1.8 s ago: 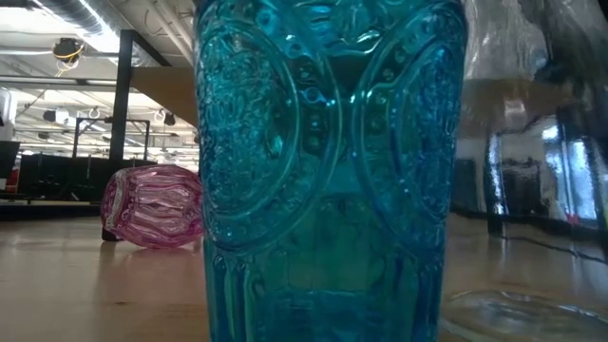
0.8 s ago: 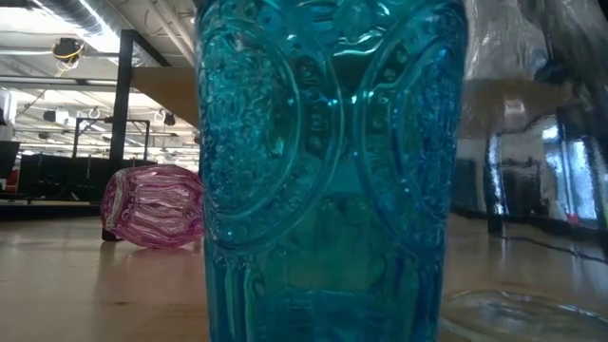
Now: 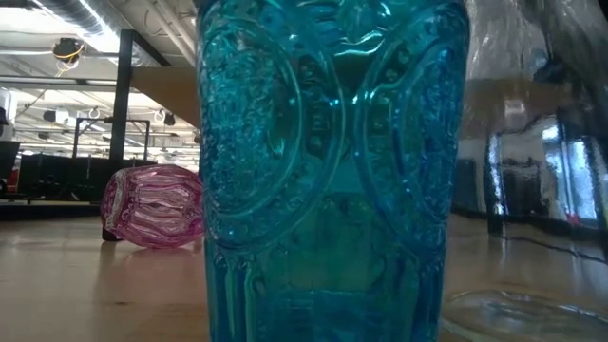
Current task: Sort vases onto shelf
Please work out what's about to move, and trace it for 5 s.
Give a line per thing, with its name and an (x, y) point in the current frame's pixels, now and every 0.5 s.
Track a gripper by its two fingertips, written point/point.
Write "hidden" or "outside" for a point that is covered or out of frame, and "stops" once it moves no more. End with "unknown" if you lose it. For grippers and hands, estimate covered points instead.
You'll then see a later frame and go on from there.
blue embossed square vase: (328, 160) (328, 160) (328, 160) (328, 160) (328, 160) (329, 160) (330, 160) (331, 160) (331, 160) (331, 160) (345, 161)
black gripper: outside outside outside outside outside outside outside outside (53, 131)/(78, 75) outside (239, 178)/(245, 167)

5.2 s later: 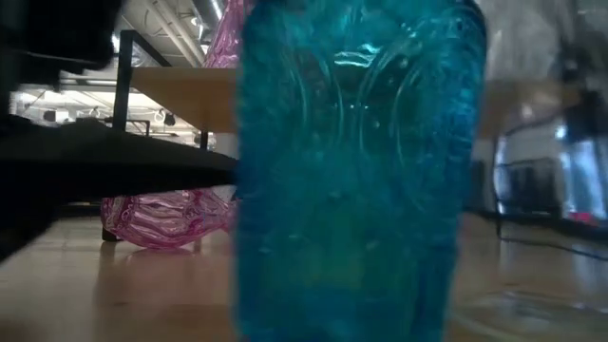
pink ribbed bulb vase: (173, 208) (173, 208) (173, 208) (183, 208) (184, 209) (185, 209) (186, 208) (136, 163) hidden hidden hidden
blue embossed square vase: (355, 162) (406, 165) stops
clear glass vase: (540, 166) (575, 166) stops
black gripper: (239, 178)/(245, 167) (219, 62)/(239, 61) (123, 181)/(172, 108) (124, 199)/(181, 159) (124, 207)/(178, 171) (140, 216)/(201, 176) (151, 242)/(217, 199) (100, 186)/(171, 132) outside outside outside

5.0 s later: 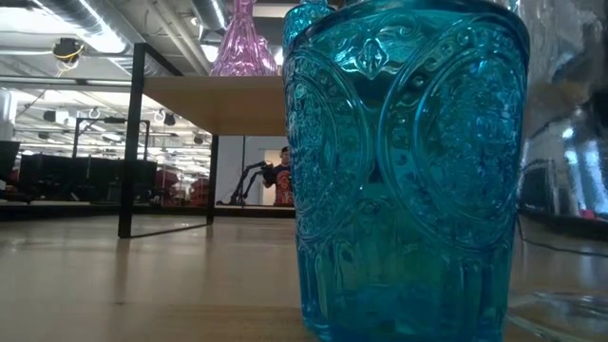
wooden shelf with black frame: (315, 127) (315, 127) (315, 127) (315, 127) (315, 127) (315, 127) (315, 127) (315, 127) (315, 127) (322, 127) (335, 126)
pink tapered vase: (241, 48) (241, 48) (241, 48) (241, 48) (241, 48) (241, 48) (241, 48) (241, 48) (241, 48) (249, 48) (263, 48)
black gripper: outside outside outside outside outside outside outside outside (90, 73)/(131, 45) (106, 80)/(146, 49) (127, 81)/(165, 45)

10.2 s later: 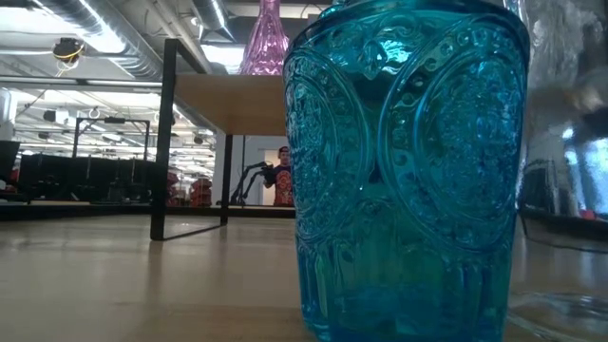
pink ribbed bulb vase: hidden hidden hidden hidden (264, 9) (270, 22) (272, 24) (272, 24) (272, 24) (272, 26) (274, 31)
black gripper: outside outside outside outside (257, 33)/(299, 4) (262, 52)/(306, 19) (264, 54)/(308, 22) (264, 54)/(308, 21) (264, 53)/(309, 20) (263, 53)/(308, 19) (261, 51)/(304, 17)

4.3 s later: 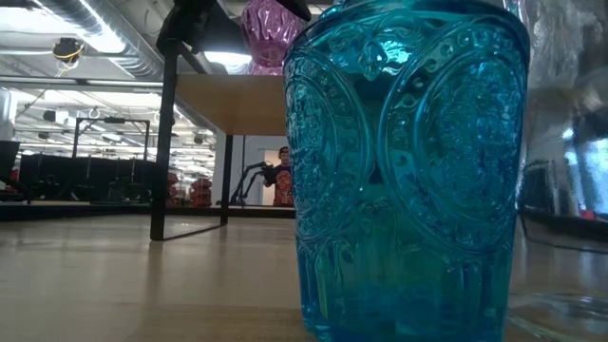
black gripper: (264, 53)/(310, 20) (262, 52)/(306, 18) (259, 50)/(302, 16) (260, 50)/(303, 14) (265, 27)/(304, 3) (269, 10)/(306, 0) (270, 8)/(306, 0) outside outside outside outside

